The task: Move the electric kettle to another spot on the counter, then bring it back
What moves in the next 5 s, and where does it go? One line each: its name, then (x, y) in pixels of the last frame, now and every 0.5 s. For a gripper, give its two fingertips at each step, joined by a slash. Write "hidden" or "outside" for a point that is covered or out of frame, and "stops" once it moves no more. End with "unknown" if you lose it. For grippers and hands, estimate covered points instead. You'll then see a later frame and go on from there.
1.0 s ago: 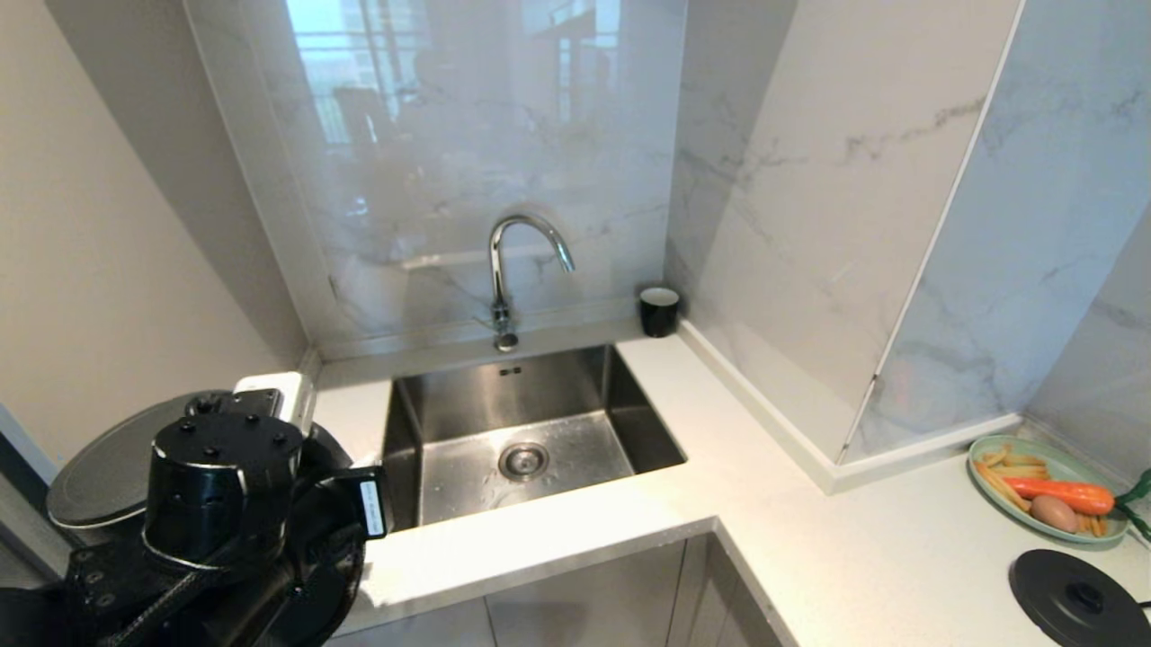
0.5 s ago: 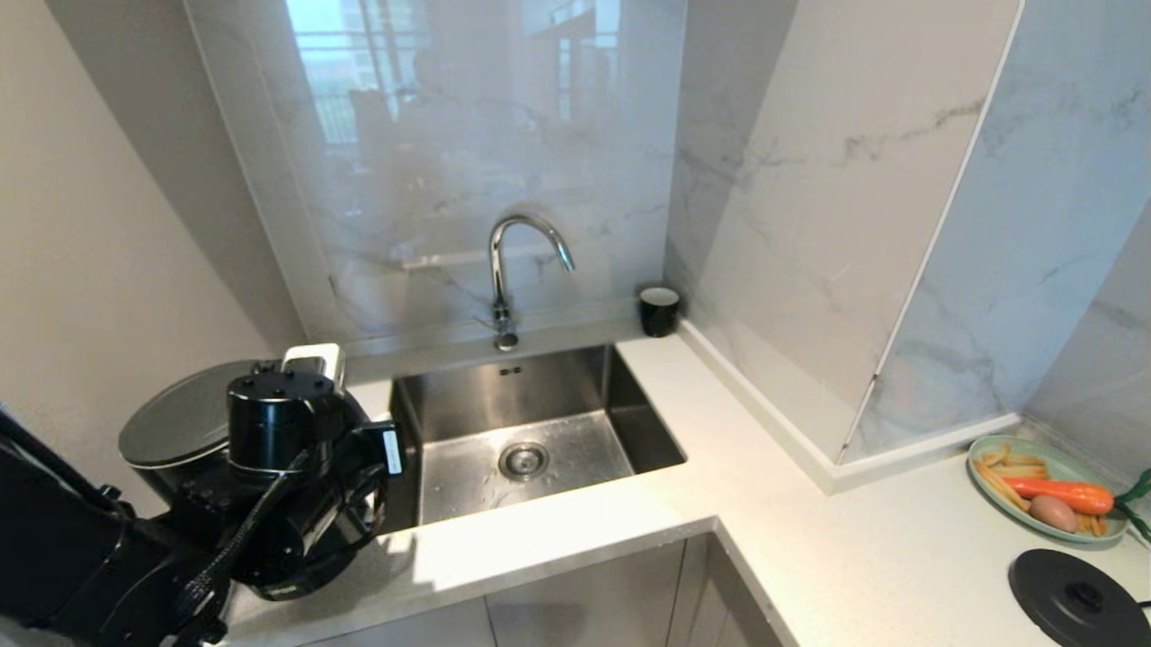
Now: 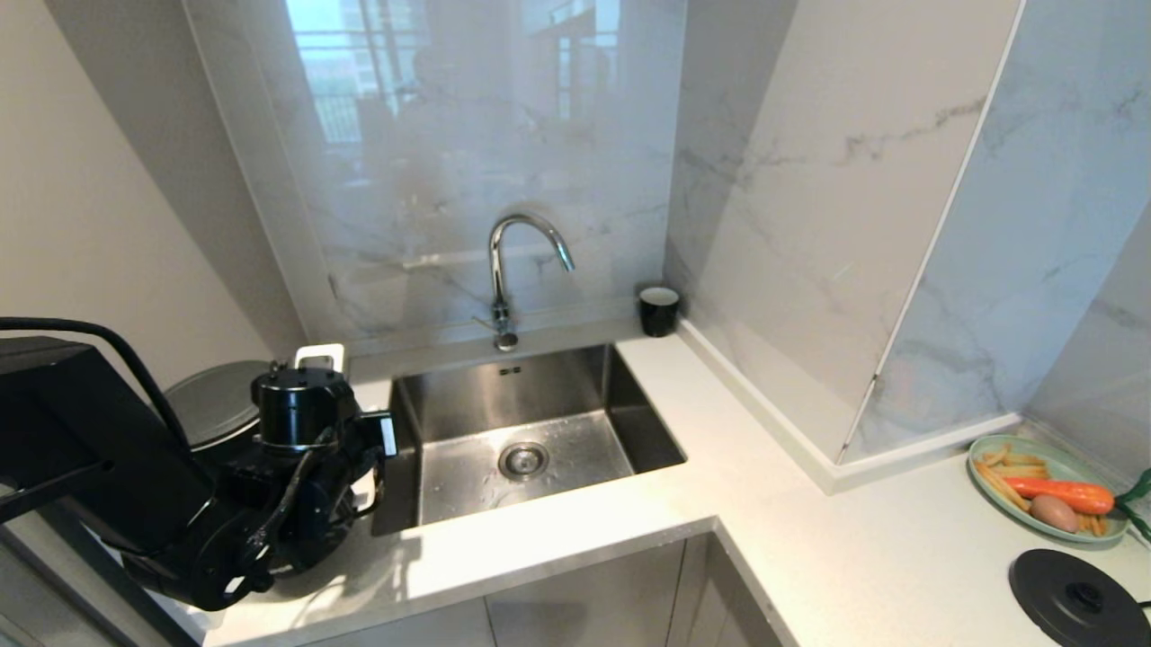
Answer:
black electric kettle: (261, 476) (274, 468) stops
robot's left gripper: (350, 407)/(369, 405) (360, 406)/(378, 403) (359, 413)/(377, 411) (357, 409)/(387, 406) (338, 418)/(399, 413) (334, 439)/(409, 433) (323, 462)/(405, 453) (320, 486)/(410, 478) (340, 476)/(439, 477) (303, 462)/(414, 464) (245, 476)/(317, 478)

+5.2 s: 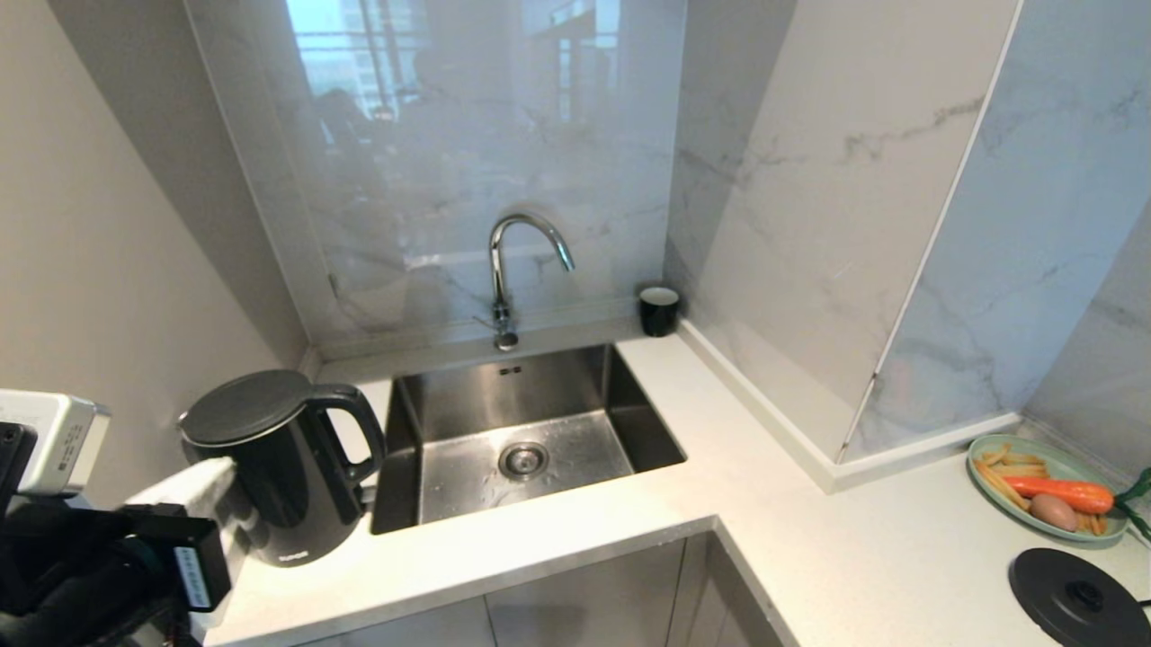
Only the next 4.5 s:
black electric kettle: (282, 467) (282, 467) (282, 467) (282, 467) (282, 467) (286, 471) (315, 469) (317, 468) (290, 476) (149, 535)
robot's left gripper: (216, 461)/(237, 462) outside outside outside outside stops

